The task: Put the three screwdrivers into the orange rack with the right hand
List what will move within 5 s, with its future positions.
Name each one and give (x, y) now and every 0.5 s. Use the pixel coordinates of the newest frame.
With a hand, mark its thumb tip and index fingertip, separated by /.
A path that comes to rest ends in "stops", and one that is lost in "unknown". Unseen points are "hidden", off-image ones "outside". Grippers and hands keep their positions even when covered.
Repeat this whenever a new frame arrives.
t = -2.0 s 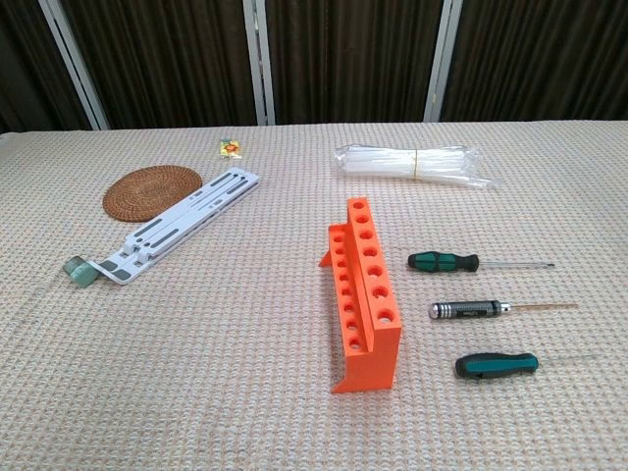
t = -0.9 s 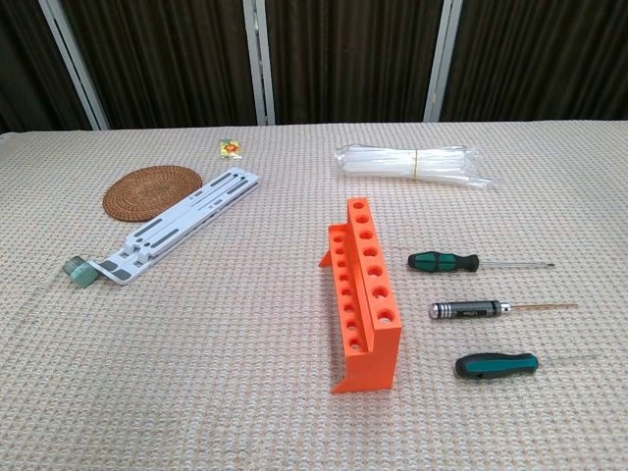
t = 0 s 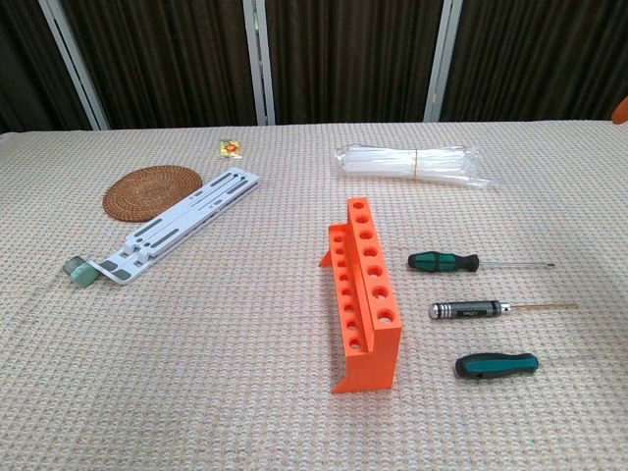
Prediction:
green and black screwdriver: (471, 263) (471, 263) (471, 263) (471, 263) (471, 263) (468, 256) (451, 233) (440, 188) (427, 153) (404, 159) (392, 173)
right robot hand: (626, 172)/(615, 122) (521, 225)/(470, 178) (467, 240)/(428, 212) (450, 269)/(422, 248) (444, 273)/(422, 254) (443, 264)/(424, 246) (434, 227)/(416, 200) (438, 159)/(423, 129) (440, 109)/(411, 83) (420, 120)/(385, 89) (403, 142)/(372, 110)

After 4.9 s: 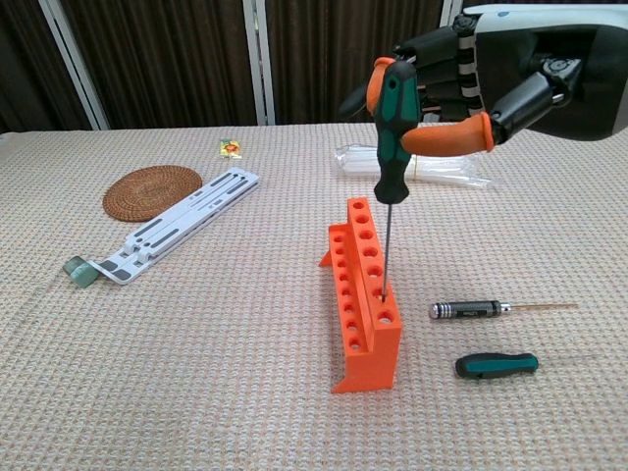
green and black screwdriver: (392, 173) (391, 175) (396, 184) (395, 201) (392, 237) (388, 267) (384, 285) (382, 302) stops
right robot hand: (403, 141)/(373, 110) (401, 145)/(366, 110) (406, 155)/(372, 120) (404, 173)/(371, 139) (401, 212)/(371, 176) (397, 245)/(369, 208) (392, 266)/(365, 230) (391, 285)/(356, 241) (407, 282)/(348, 189) (456, 220)/(399, 110) (503, 195)/(473, 163)

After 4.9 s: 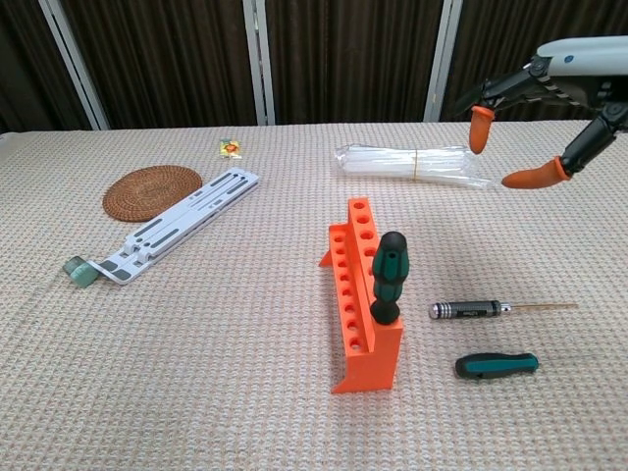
grey metal screwdriver with gold shaft: (493, 309) (493, 309) (493, 309) (493, 309) (493, 308) (493, 308) (486, 302) (476, 292) (460, 272) (433, 225) (418, 166)
right robot hand: (503, 183)/(476, 151) (501, 242)/(463, 209) (494, 296)/(449, 262) (475, 320)/(436, 287) (470, 333)/(441, 304) (459, 331)/(433, 303) (453, 323)/(434, 303) (450, 314)/(434, 299) (436, 281)/(423, 264) (424, 204)/(420, 183) (431, 113)/(426, 93)

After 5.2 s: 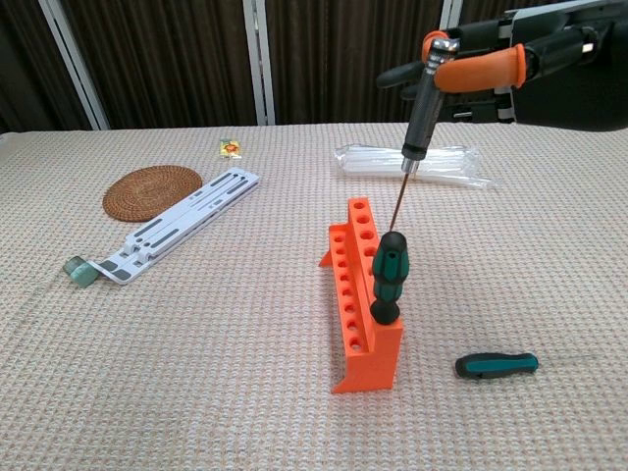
grey metal screwdriver with gold shaft: (416, 143) (424, 159) (409, 169) (403, 166) (389, 166) (381, 171) (392, 165) (394, 165) (402, 160) (406, 171) (399, 171)
right robot hand: (438, 78)/(429, 60) (447, 93)/(432, 73) (423, 113)/(412, 93) (414, 107)/(403, 86) (399, 109)/(389, 88) (391, 112)/(382, 95) (400, 107)/(391, 91) (406, 110)/(396, 93) (416, 104)/(404, 84) (418, 115)/(404, 94) (413, 115)/(398, 94)

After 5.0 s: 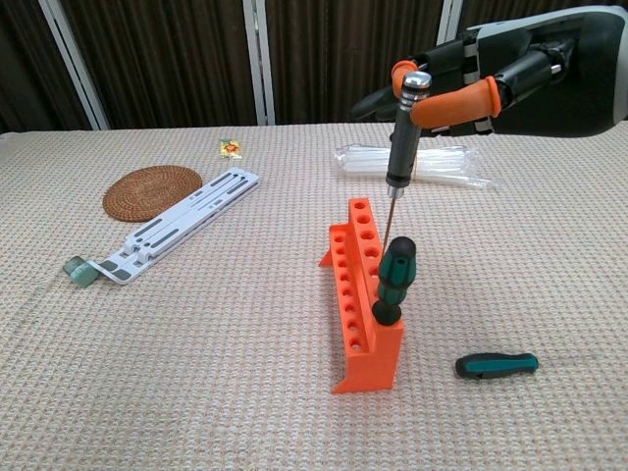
grey metal screwdriver with gold shaft: (399, 171) (391, 186) (389, 231) (382, 247) (374, 256) (374, 264) stops
right robot hand: (413, 115)/(398, 94) (399, 132)/(387, 111) (399, 184)/(388, 162) (386, 207)/(377, 184) (376, 218)/(369, 194) (375, 232)/(352, 210) (399, 192)/(355, 151) (493, 162)/(466, 138) (564, 239)/(529, 214) (584, 311)/(532, 264) (560, 351)/(511, 302)

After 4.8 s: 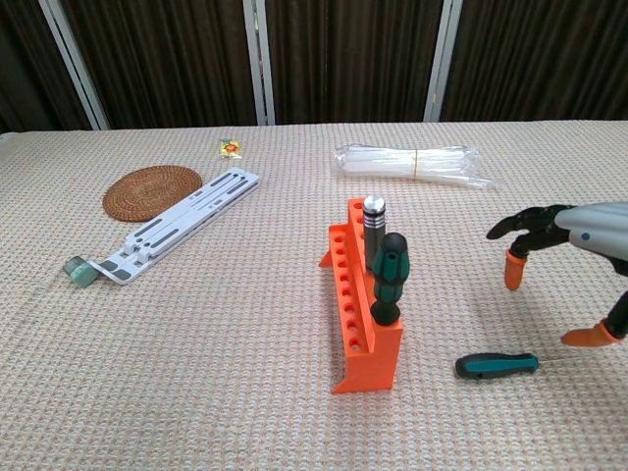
teal-striped screwdriver with thin shaft: (518, 364) (518, 364) (515, 363) (507, 360) (503, 359) (503, 359) (501, 357) (499, 355) (493, 338) (475, 275) (441, 178)
right robot hand: (563, 339)/(512, 288) (554, 368)/(510, 323) (539, 389)/(499, 348) (524, 392)/(482, 351) (515, 393)/(469, 348) (504, 397)/(464, 354) (489, 386)/(458, 353) (482, 381)/(455, 355) (475, 362)/(452, 338) (462, 281)/(444, 252) (436, 160)/(426, 137)

